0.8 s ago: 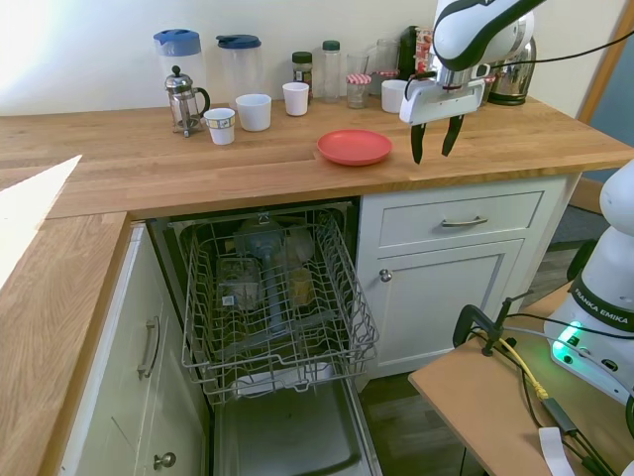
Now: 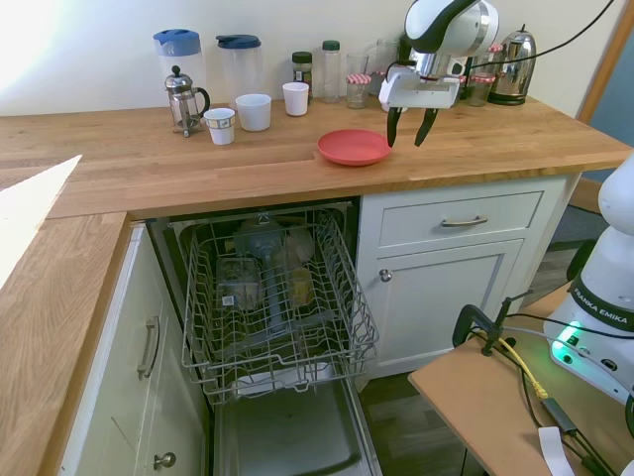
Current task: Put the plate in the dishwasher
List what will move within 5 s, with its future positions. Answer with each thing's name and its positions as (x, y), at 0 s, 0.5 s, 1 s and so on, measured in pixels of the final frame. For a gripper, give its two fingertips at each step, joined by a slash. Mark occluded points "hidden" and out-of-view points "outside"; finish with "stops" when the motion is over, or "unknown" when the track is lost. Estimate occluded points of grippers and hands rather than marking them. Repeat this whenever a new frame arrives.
red plate: (354, 148) (354, 148) (354, 148) (354, 148) (355, 152) (349, 143) (310, 165) (276, 231) (257, 280) (245, 279) (249, 294)
gripper: (420, 142)/(394, 143) (400, 151)/(378, 143) (394, 152)/(371, 144) (395, 152)/(381, 147) (393, 152)/(386, 150) (385, 137)/(385, 137) (351, 117)/(351, 117) (289, 195)/(289, 195) (263, 237)/(263, 237) (250, 241)/(250, 241) (265, 263)/(265, 263)

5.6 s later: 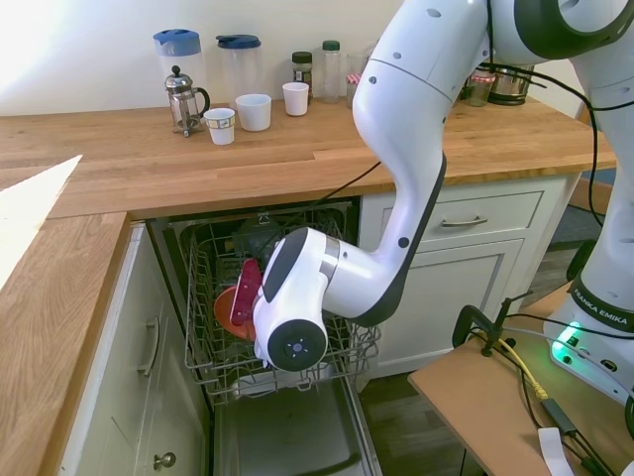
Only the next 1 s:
gripper: (272, 286)/(272, 286) (285, 297)/(282, 305) (279, 263)/(266, 288)

